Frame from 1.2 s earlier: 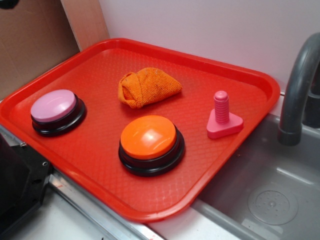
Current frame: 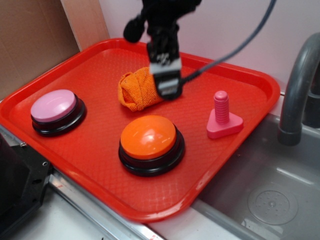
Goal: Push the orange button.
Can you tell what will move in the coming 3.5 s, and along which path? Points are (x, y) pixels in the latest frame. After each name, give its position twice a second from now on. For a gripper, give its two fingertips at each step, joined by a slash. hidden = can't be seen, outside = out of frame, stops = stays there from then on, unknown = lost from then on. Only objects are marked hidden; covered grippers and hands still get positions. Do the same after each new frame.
robot's right gripper: (173, 61)/(176, 92) (167, 116)/(160, 146) (165, 126)/(160, 158) (165, 126)/(160, 157) (165, 129)/(161, 163) (155, 111)/(151, 144) (159, 97)/(154, 131) (159, 91)/(153, 123)

